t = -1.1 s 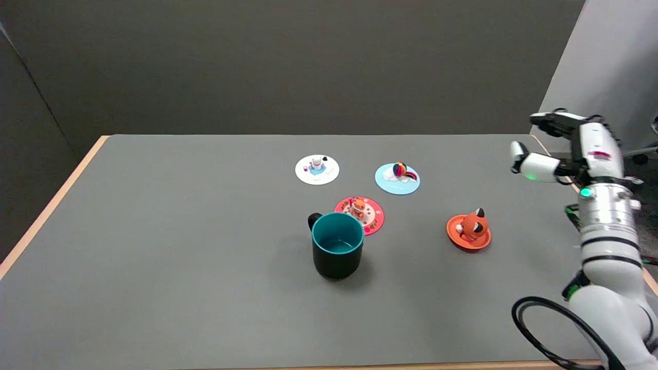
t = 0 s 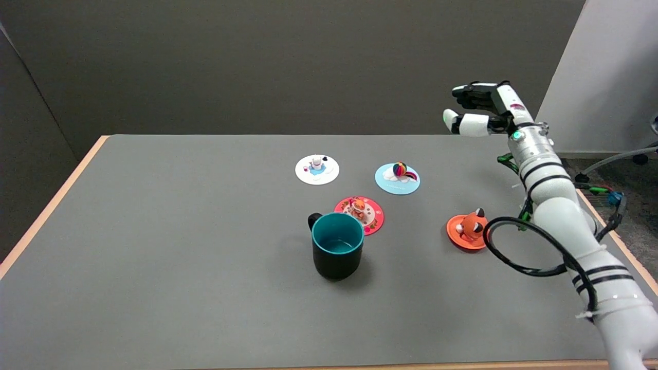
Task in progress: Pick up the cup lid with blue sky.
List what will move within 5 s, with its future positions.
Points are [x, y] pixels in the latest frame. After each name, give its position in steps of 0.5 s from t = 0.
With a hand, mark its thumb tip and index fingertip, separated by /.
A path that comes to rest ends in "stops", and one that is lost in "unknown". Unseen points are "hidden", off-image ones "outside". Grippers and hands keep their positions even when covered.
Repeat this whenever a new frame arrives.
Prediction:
five-fingered robot hand: [446, 113]/[452, 91] [434, 123]/[438, 97] [421, 133]/[424, 103] [411, 146]/[413, 113] [407, 164]/[407, 132] [401, 177]/[401, 146] [400, 181]/[398, 151] [399, 181]/[397, 153] [399, 180]/[399, 155] [400, 178]/[401, 157] [399, 177]/[402, 160]

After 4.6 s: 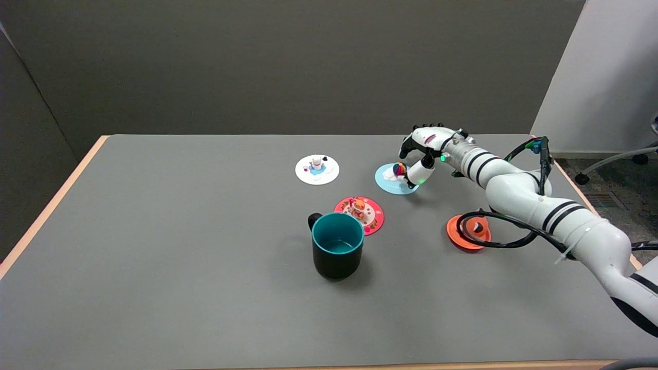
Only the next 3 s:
blue cup lid with rainbow knob: [397, 178] [397, 177] [397, 177] [397, 176] [398, 175] [393, 168] [389, 162]
five-fingered robot hand: [400, 178]/[401, 157] [399, 177]/[402, 161] [398, 177]/[403, 165] [398, 176]/[403, 165] [398, 174]/[404, 164] [394, 168]/[399, 157] [390, 161]/[396, 150]

